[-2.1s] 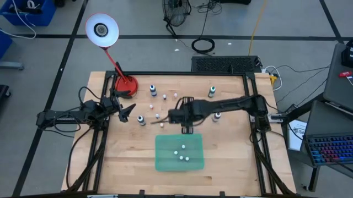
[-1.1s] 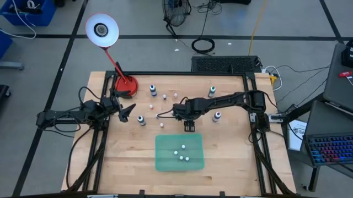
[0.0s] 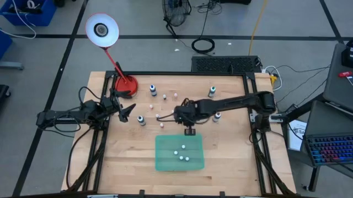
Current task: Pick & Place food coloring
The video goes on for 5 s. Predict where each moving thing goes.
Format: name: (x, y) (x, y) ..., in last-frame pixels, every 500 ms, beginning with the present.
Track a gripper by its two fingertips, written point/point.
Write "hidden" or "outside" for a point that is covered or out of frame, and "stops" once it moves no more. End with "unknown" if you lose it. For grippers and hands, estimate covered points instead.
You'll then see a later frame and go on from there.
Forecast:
robot's right gripper: (183, 120)/(183, 119) (182, 149)/(181, 147) (188, 153)/(188, 152) (188, 153)/(187, 152) (187, 155)/(186, 149) (199, 144)/(198, 137) (233, 114)/(232, 107) (216, 102)/(219, 97) (216, 105)/(217, 99) (229, 96)/(231, 91) (220, 101)/(222, 97)

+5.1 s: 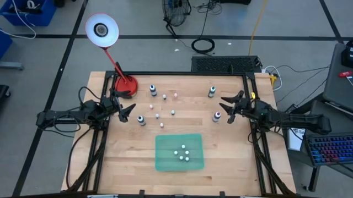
robot's left gripper: (131, 91)/(136, 103) (131, 91)/(136, 103) (131, 91)/(136, 103) (131, 91)/(135, 103) (132, 90)/(139, 100) (137, 96)/(142, 105) (142, 94)/(149, 103) (150, 100)/(154, 111) (148, 101)/(152, 111) (147, 105)/(151, 113) (150, 106)/(152, 111)

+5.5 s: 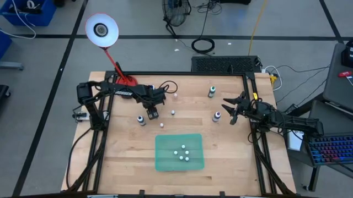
robot's left gripper: (151, 106)/(152, 111) (151, 107)/(152, 109) (157, 109)/(157, 111) (175, 131)/(175, 134) (179, 145)/(178, 147) (178, 144)/(178, 146) (178, 143)/(177, 148) (175, 136)/(174, 144) (174, 97)/(176, 105) (164, 92)/(166, 99) (164, 94)/(166, 101)

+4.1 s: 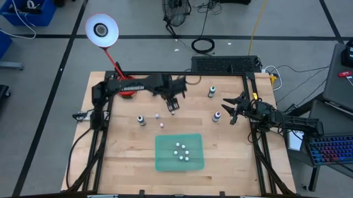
robot's left gripper: (169, 93)/(172, 100) (163, 93)/(166, 100) (163, 95)/(165, 101) (165, 95)/(166, 102) (165, 94)/(166, 101) (165, 95)/(166, 99) (166, 98)/(166, 100) (174, 127)/(174, 129) (174, 142)/(174, 145) (173, 140)/(173, 145) (174, 132)/(173, 141)

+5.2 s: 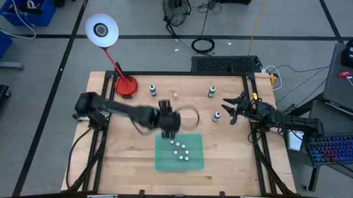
small white bottle cap: (175, 95) hidden hidden hidden hidden hidden hidden hidden hidden hidden (172, 146)
robot's left gripper: (174, 110)/(175, 119) (178, 90)/(179, 97) (176, 93)/(177, 100) (175, 93)/(177, 99) (177, 98)/(177, 100) (177, 123)/(177, 126) (173, 152)/(172, 154) (173, 148)/(173, 150) (173, 145)/(173, 151) (175, 142)/(174, 150) (159, 110)/(162, 117)

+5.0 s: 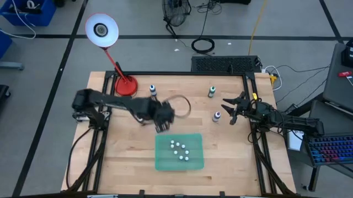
robot's left gripper: (159, 110)/(162, 117) (155, 109)/(158, 115) (156, 109)/(159, 115) (156, 113)/(159, 119) (156, 113)/(159, 119) (158, 115)/(158, 117) (158, 118)/(158, 120) (169, 144)/(169, 146) (170, 158)/(170, 160) (171, 155)/(171, 162) (170, 150)/(170, 157)

